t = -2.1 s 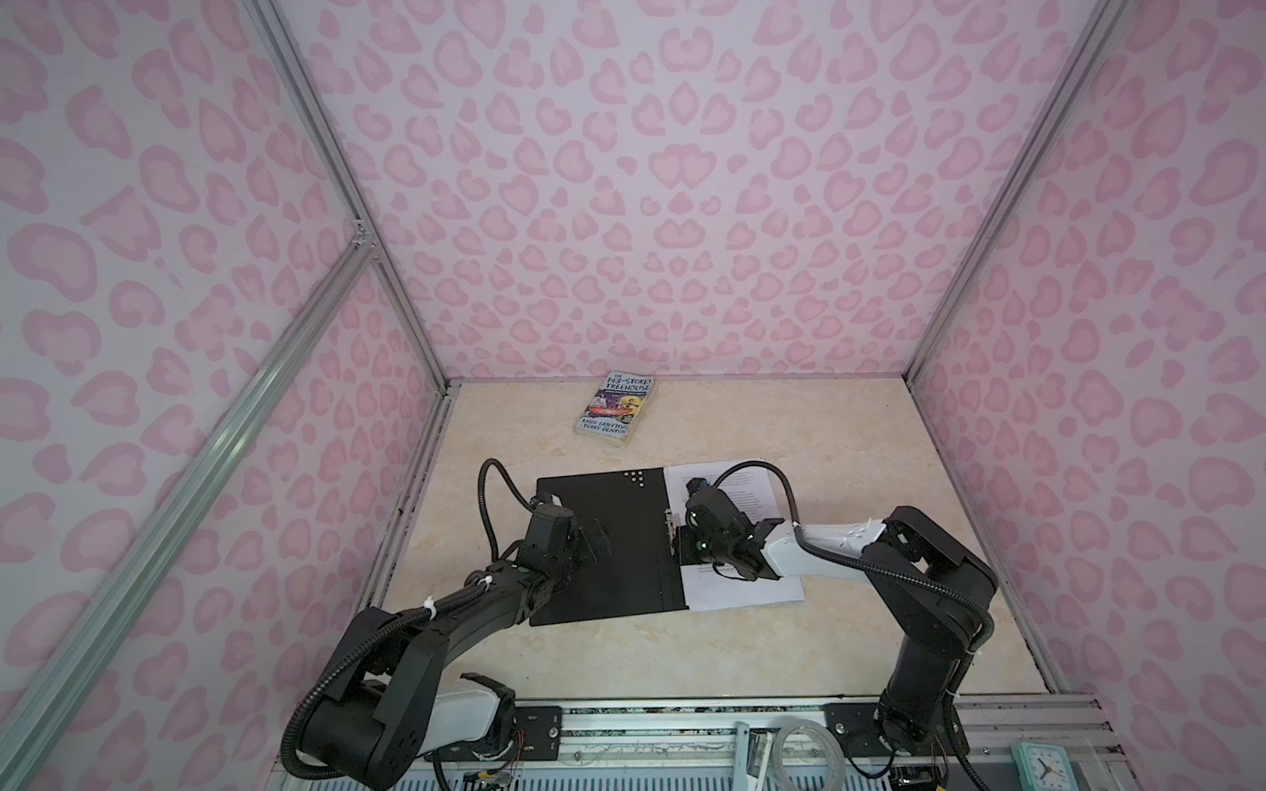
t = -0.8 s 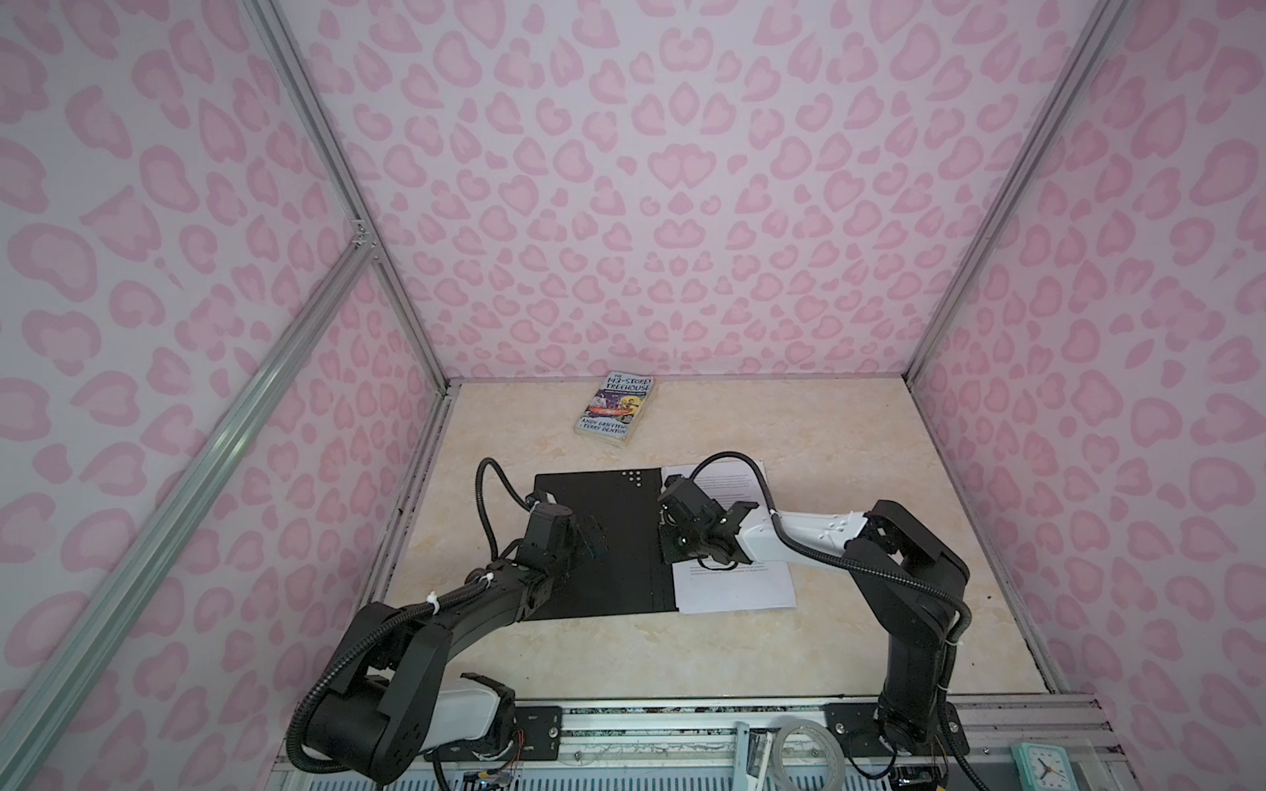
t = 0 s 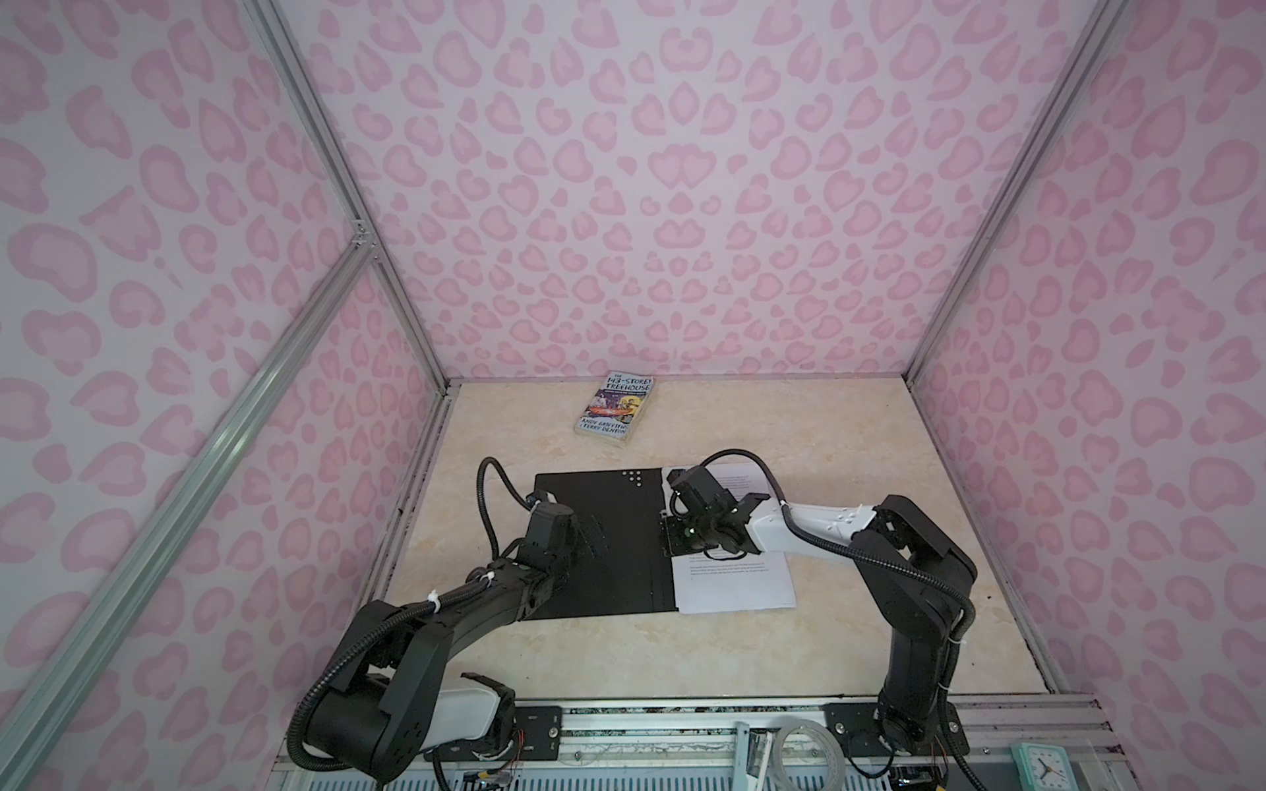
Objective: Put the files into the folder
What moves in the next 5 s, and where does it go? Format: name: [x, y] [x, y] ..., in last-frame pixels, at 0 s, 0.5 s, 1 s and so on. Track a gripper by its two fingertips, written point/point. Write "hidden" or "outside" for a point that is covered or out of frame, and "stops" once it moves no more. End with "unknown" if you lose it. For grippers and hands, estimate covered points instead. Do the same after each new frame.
white printed paper sheets: [724, 536] [727, 543] [728, 547] [728, 551] [730, 559] [730, 561] [730, 562] [730, 562] [730, 562] [730, 560] [729, 542]
robot's right gripper: [661, 542]/[667, 542] [666, 544]/[670, 544] [667, 550]/[668, 549] [666, 534]/[666, 534] [670, 530]/[671, 530] [676, 519]/[690, 517] [663, 521]/[675, 529] [659, 524]/[666, 533] [661, 532]/[665, 537] [663, 542]/[664, 544] [670, 540]/[671, 541]

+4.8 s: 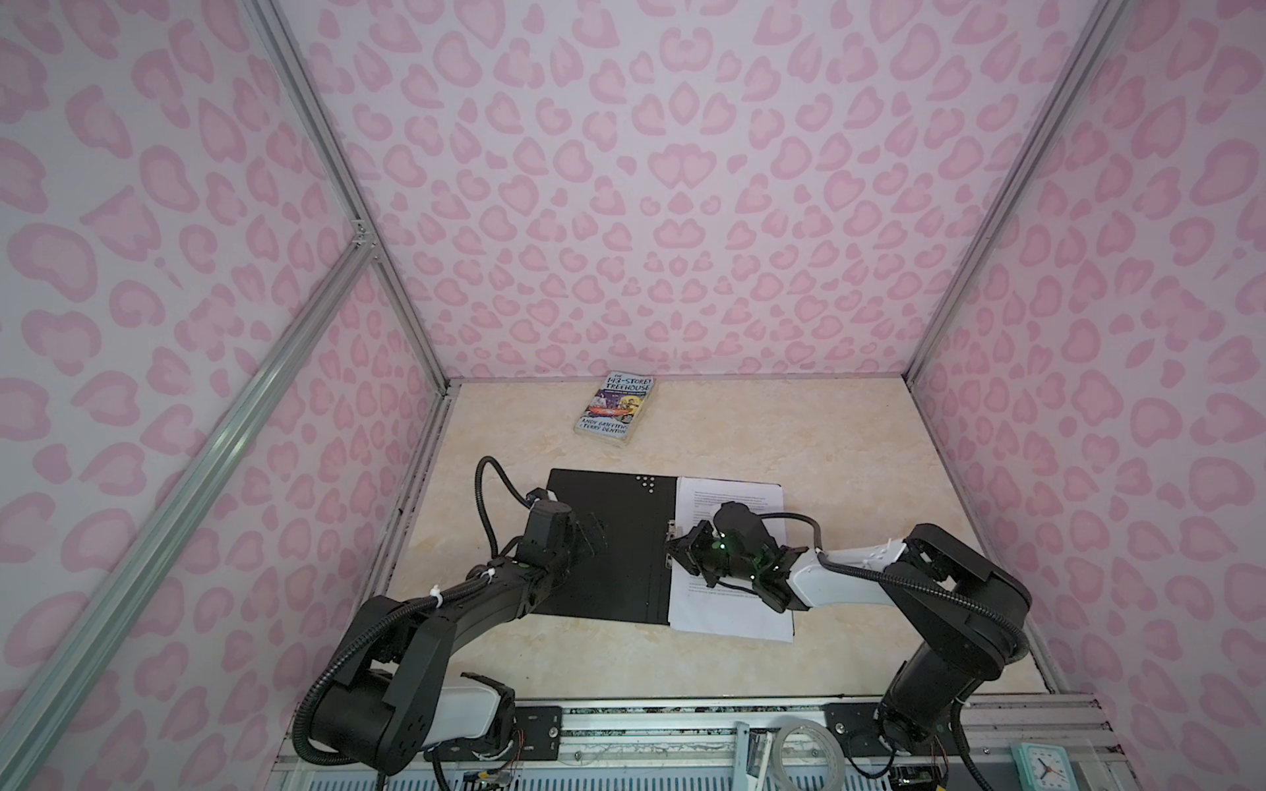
clip folder with black interior and grey cover: [667, 554] [661, 538] stops
white printed paper sheets: [730, 556] [728, 526] [730, 524] stops
robot's right gripper: [666, 546]/[666, 546] [669, 523]/[670, 524] [675, 538]/[676, 538] [683, 546]/[684, 546] [679, 545]/[680, 545] [677, 542]/[678, 542] [678, 543]/[679, 544] [675, 538]/[676, 538] [667, 534]/[668, 534] [667, 537]/[669, 537] [656, 511]/[691, 520]

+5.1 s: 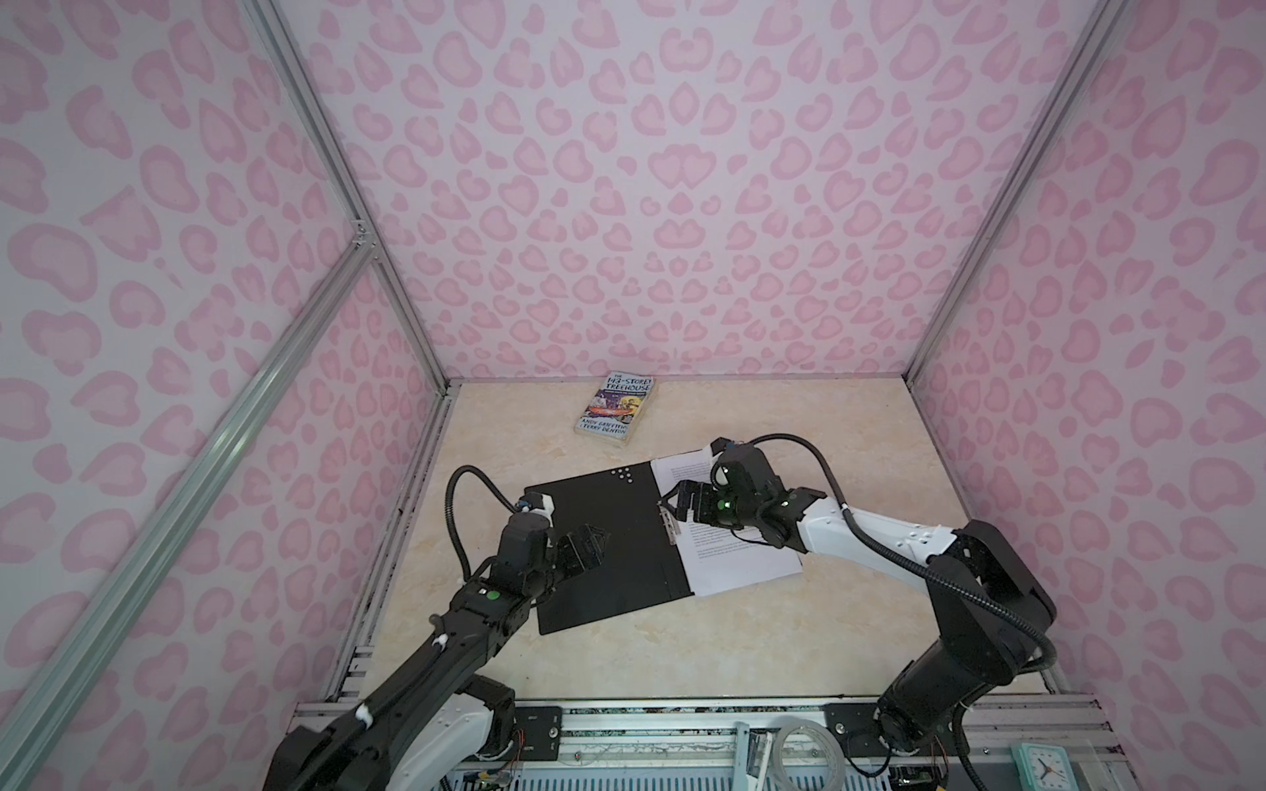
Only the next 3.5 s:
clip folder with black interior and grey cover: [655, 534] [655, 534] [657, 532] [665, 526] [682, 515] [704, 513] stops
robot's left gripper: [565, 549]/[604, 532] [519, 611]/[560, 580] [534, 590]/[570, 559] [553, 560]/[583, 531] [632, 511]/[662, 498] [759, 508]/[805, 511] [522, 496]/[570, 477] [449, 534]/[496, 509]
robot's right gripper: [666, 499]/[704, 505] [758, 521]/[801, 529] [739, 503]/[770, 510] [749, 499]/[780, 506] [738, 513]/[764, 522] [772, 508]/[803, 528] [824, 492]/[866, 510] [844, 485]/[895, 498]

